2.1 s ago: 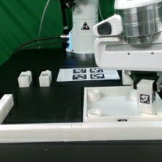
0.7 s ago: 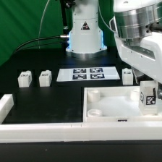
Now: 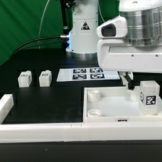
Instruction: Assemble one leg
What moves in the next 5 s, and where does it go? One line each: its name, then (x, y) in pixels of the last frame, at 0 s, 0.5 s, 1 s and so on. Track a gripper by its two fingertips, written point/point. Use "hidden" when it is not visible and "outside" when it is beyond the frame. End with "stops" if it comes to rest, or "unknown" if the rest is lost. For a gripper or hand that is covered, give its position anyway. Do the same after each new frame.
robot gripper: (131, 89)/(161, 92) (132, 91)/(161, 90) (136, 92)/(160, 90) (138, 92)/(157, 91) (139, 90)/(155, 93) (141, 88)/(153, 96) (145, 87)/(151, 98) (140, 85)/(158, 99) (135, 87)/(161, 95) (131, 91)/(161, 91) (132, 93)/(161, 89)

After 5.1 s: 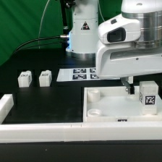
white square tabletop: (123, 105) (123, 105) (123, 105) (123, 105) (123, 103) (122, 104) (121, 106) (120, 108) stops
robot gripper: (133, 94)/(161, 89) (136, 93)/(159, 91) (138, 91)/(157, 93) (140, 88)/(155, 96) (147, 87)/(153, 98) (145, 87)/(153, 99) (143, 86)/(154, 100) (142, 86)/(154, 101) (135, 88)/(159, 97) (132, 90)/(161, 94) (133, 93)/(160, 92)

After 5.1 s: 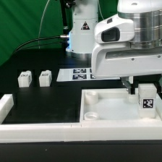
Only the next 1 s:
white table leg with markers: (147, 102) (145, 101) (140, 101)
white square tabletop: (120, 108) (119, 107) (114, 106)
robot gripper: (133, 94)/(160, 92) (136, 93)/(155, 92) (131, 91)/(150, 94)

